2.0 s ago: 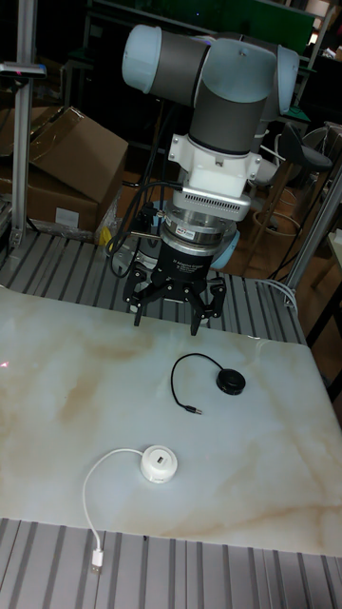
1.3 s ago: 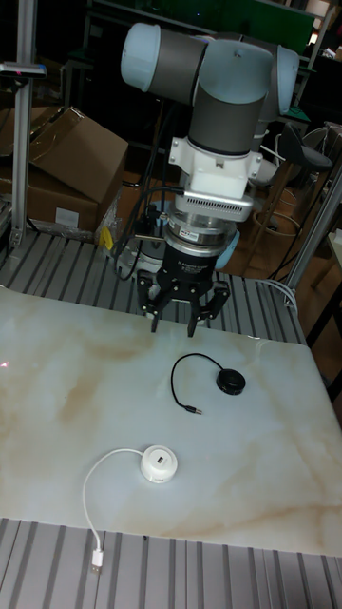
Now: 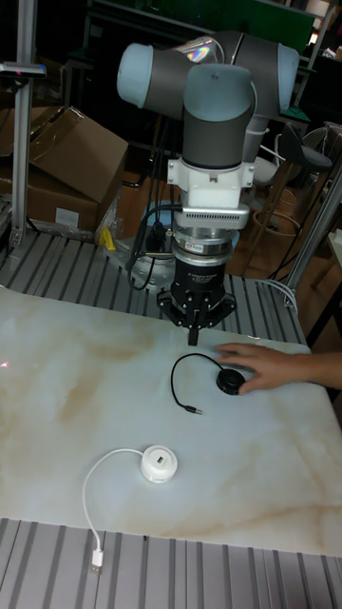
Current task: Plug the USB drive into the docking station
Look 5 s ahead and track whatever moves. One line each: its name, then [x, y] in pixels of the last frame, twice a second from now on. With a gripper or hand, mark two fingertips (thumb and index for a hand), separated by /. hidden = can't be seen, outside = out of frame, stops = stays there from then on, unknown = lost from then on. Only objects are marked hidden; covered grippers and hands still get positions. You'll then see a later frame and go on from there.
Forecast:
black round USB hub with cable: [214, 382] [227, 397] [240, 413] [215, 393] [218, 391] [219, 389] [221, 389] [219, 387] [217, 385] [215, 383] [214, 382]
black two-finger gripper: [191, 345]/[195, 345] [177, 347]/[182, 347] [164, 349]/[168, 349] [164, 347]/[168, 348] [165, 346]/[169, 347] [166, 338]/[170, 338] [161, 341]/[165, 342] [165, 362]/[169, 362] [168, 382]/[173, 383] [172, 403]/[176, 404] [168, 378]/[172, 378]
human hand: [239, 392]/[217, 360] [225, 395]/[212, 378] [211, 398]/[206, 397] [197, 365]/[193, 361] [197, 360]/[194, 356] [197, 352]/[196, 348] [198, 352]/[194, 348] [199, 351]/[195, 348] [200, 349]/[196, 347] stops

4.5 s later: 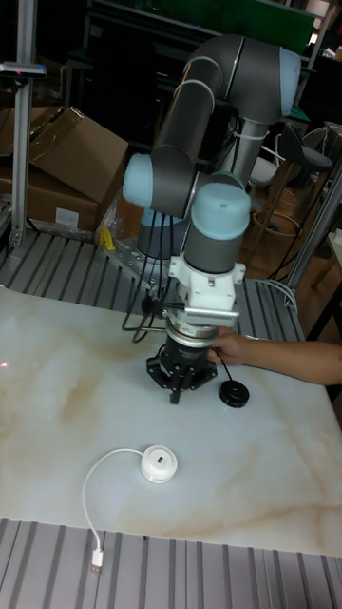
black two-finger gripper: [172, 403]/[176, 404] [168, 378]/[172, 378] [164, 354]/[168, 353] [170, 365]/[175, 365] [175, 375]/[179, 375] [170, 381]/[174, 381] [165, 384]/[178, 384] [159, 388]/[182, 388] [156, 391]/[184, 391] [157, 393]/[181, 394] [159, 395]/[179, 397]

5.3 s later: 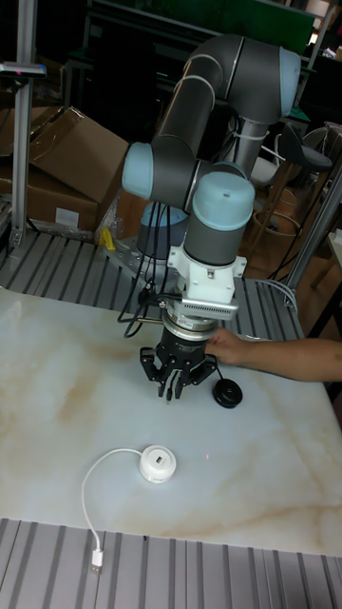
black round USB hub with cable: [210, 383] [210, 383] [209, 385] [209, 386] [208, 388] [207, 390] [207, 392] [207, 401] [206, 409] [205, 413] [203, 414]
black two-finger gripper: [160, 396]/[177, 398] [165, 397]/[173, 398] [165, 398]/[173, 399] [165, 399]/[174, 400] [164, 402]/[173, 404] [163, 407]/[172, 409] [163, 410]/[172, 412] [163, 426]/[172, 430] [163, 443]/[172, 447] [161, 452]/[169, 456] [158, 454]/[166, 458]
human hand: [201, 348]/[198, 344] [201, 348]/[198, 344] [246, 403]/[241, 402] [291, 457]/[285, 460] [307, 481]/[301, 486] [304, 485]/[299, 490] stops

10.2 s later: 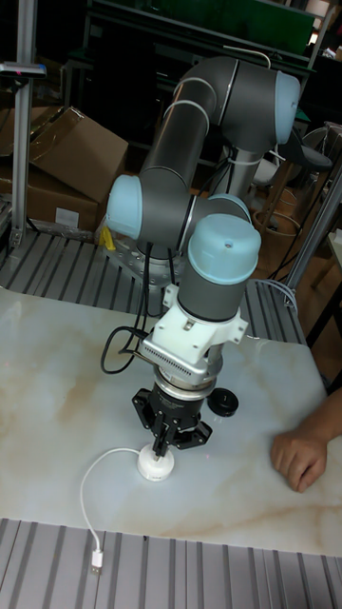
white round docking station with cable: [136, 479] [136, 480] [136, 481] [135, 482] [135, 484] [135, 488] [143, 494] [143, 496] [144, 497] stops
black two-finger gripper: [155, 451]/[163, 456] [155, 453]/[163, 458] [155, 454]/[163, 459] [154, 456]/[162, 461] [151, 458]/[160, 463] [146, 458]/[160, 466] [144, 458]/[170, 469] [147, 456]/[166, 464] [149, 454]/[163, 459] [151, 446]/[158, 449] [144, 416]/[149, 418]

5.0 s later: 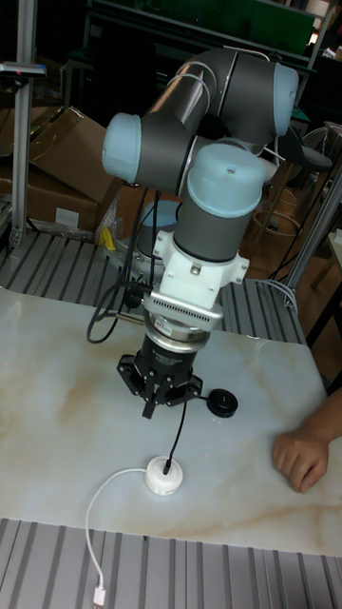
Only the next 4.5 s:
black two-finger gripper: [144, 416]/[149, 418] [138, 410]/[146, 412] [132, 403]/[144, 406] [126, 397]/[141, 400] [126, 403]/[140, 406] [128, 408]/[142, 410] [130, 408]/[148, 412] [133, 409]/[155, 413] [128, 410]/[148, 413] [122, 410]/[138, 413]
human hand: [306, 487]/[302, 491] [308, 489]/[304, 492] [310, 491]/[305, 492] [312, 493]/[307, 493] stops

